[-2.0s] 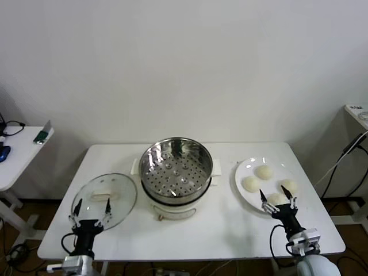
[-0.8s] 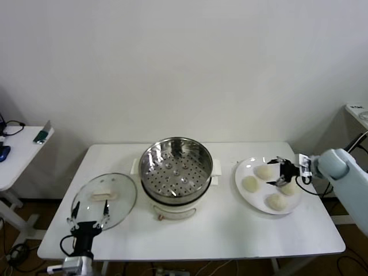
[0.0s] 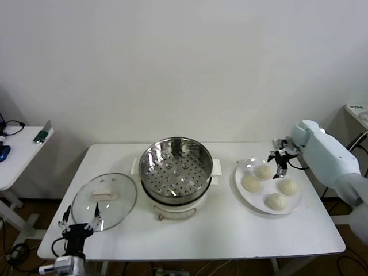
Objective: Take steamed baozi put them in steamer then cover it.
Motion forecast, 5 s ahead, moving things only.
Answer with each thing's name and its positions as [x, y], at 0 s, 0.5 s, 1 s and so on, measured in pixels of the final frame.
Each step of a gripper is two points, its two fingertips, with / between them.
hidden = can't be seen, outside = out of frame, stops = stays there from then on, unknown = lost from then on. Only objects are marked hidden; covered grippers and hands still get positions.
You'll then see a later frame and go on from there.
white baozi: [264, 172] [264, 172] [264, 172] [263, 170] [256, 154] [235, 139] [208, 145] [182, 151] [177, 154] [178, 156] [178, 158]
robot's left gripper: [69, 205]/[96, 202] [69, 203]/[96, 201] [71, 204]/[97, 202] [71, 205]/[97, 203] [67, 208]/[95, 206] [67, 209]/[94, 207] [69, 209]/[97, 208] [67, 210]/[94, 209] [67, 210]/[95, 208] [70, 209]/[97, 207] [74, 208]/[101, 208]
robot's right gripper: [269, 163]/[274, 180] [266, 165]/[271, 181] [264, 165]/[269, 180] [264, 164]/[268, 177] [255, 144]/[261, 157] [212, 117]/[224, 128] [174, 132]/[191, 136] [170, 151]/[187, 151] [169, 157]/[189, 157] [174, 145]/[195, 146] [214, 135]/[232, 148]

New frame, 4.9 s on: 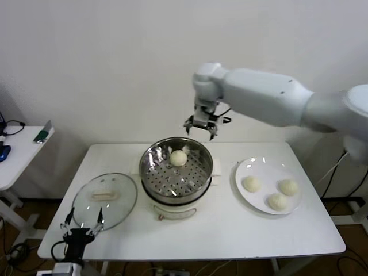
white baozi: [250, 184] [250, 184] [250, 184] [250, 184] [250, 184] [251, 180] [233, 169] [204, 154] [175, 139] [169, 154] [163, 168]
robot's left gripper: [73, 207]/[100, 207] [75, 206]/[102, 206] [71, 210]/[99, 210] [73, 214]/[100, 214] [73, 216]/[101, 216] [74, 218]/[101, 218] [76, 216]/[104, 216] [82, 214]/[109, 215] [78, 215]/[106, 216] [72, 216]/[100, 216] [71, 216]/[99, 216]
robot's right gripper: [202, 134]/[222, 145] [245, 148]/[255, 166] [255, 166]/[260, 184] [255, 175]/[259, 192] [252, 177]/[256, 193] [253, 175]/[255, 189] [245, 146]/[247, 161] [209, 122]/[212, 137] [173, 137]/[176, 153] [163, 159]/[166, 175] [163, 165]/[167, 183]

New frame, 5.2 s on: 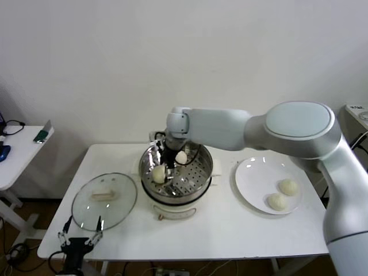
white baozi: [277, 201] [277, 201] [277, 201] [277, 201] [277, 201] [277, 201] [272, 197] [250, 179] [227, 160] [199, 165] [182, 182]
robot's left gripper: [71, 215]/[99, 215] [71, 213]/[99, 212] [73, 209]/[101, 209] [69, 214]/[98, 213] [69, 216]/[97, 215] [67, 218]/[95, 217] [67, 218]/[95, 217] [69, 216]/[97, 216] [68, 218]/[96, 217] [63, 222]/[91, 221] [61, 224]/[90, 223]
robot's right gripper: [164, 163]/[168, 181] [191, 146]/[195, 165] [248, 158]/[254, 178] [275, 180]/[281, 200] [278, 190]/[285, 210] [275, 194]/[281, 210] [276, 194]/[281, 208] [261, 168]/[270, 182] [222, 149]/[239, 157] [186, 165]/[205, 167] [173, 186]/[191, 186]

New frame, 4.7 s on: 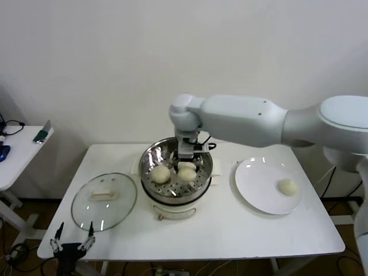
white baozi: [187, 173] [179, 187] stops
white baozi: [288, 187] [288, 187] [288, 187] [288, 187] [288, 187] [288, 187] [288, 187] [288, 186] [285, 181] [267, 155] [232, 140]
robot's left gripper: [62, 222]/[90, 221] [62, 225]/[90, 223] [62, 224]/[90, 222] [61, 219]/[90, 218] [62, 217]/[90, 216] [61, 218]/[89, 217] [62, 218]/[90, 217] [65, 217]/[93, 217] [65, 218]/[93, 217] [73, 215]/[101, 215] [83, 212]/[110, 215]
robot's right gripper: [178, 176]/[196, 176] [170, 188]/[191, 188] [173, 176]/[196, 177] [215, 143]/[231, 158] [266, 154]/[274, 173] [287, 172]/[294, 190] [290, 178]/[296, 196] [288, 180]/[293, 196] [288, 177]/[292, 191] [267, 146]/[269, 160] [227, 129]/[229, 143]

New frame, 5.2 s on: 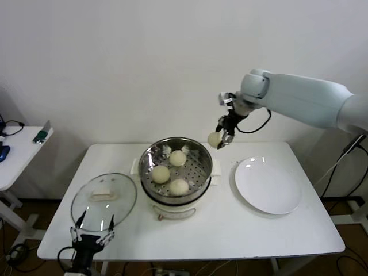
white baozi: [216, 140] [197, 157] [193, 162] [193, 166] [193, 169] stops
robot's left gripper: [85, 211]/[112, 214] [85, 208]/[112, 212] [85, 206]/[112, 210] [85, 205]/[112, 208] [85, 204]/[112, 208] [79, 203]/[107, 206] [75, 206]/[103, 208] [71, 202]/[99, 207] [88, 192]/[101, 206] [99, 187]/[104, 201] [101, 178]/[104, 192]
robot's right gripper: [215, 137]/[218, 151] [197, 152]/[199, 167] [194, 161]/[197, 176] [195, 158]/[198, 175] [200, 143]/[203, 161] [212, 126]/[211, 146] [228, 122]/[217, 139] [246, 137]/[230, 149] [266, 159]/[247, 167] [271, 170]/[251, 176] [271, 175]/[251, 181]

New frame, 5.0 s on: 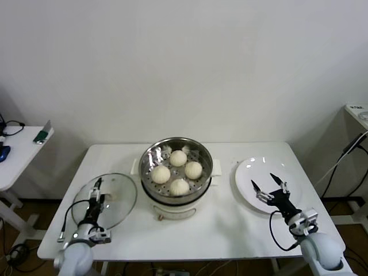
glass lid with white handle: [104, 202] [104, 202] [104, 201] [91, 196] [77, 188] [98, 167] [143, 160] [170, 163] [176, 165] stops
robot's left gripper: [101, 178]/[104, 192] [102, 174]/[106, 187] [105, 179]/[106, 184] [96, 176]/[97, 177] [79, 164]/[80, 165] [99, 141]/[100, 143] [143, 134]/[144, 136] [171, 138]/[172, 140] [181, 140]/[181, 142] [177, 141]/[177, 143] [178, 143]/[178, 145]

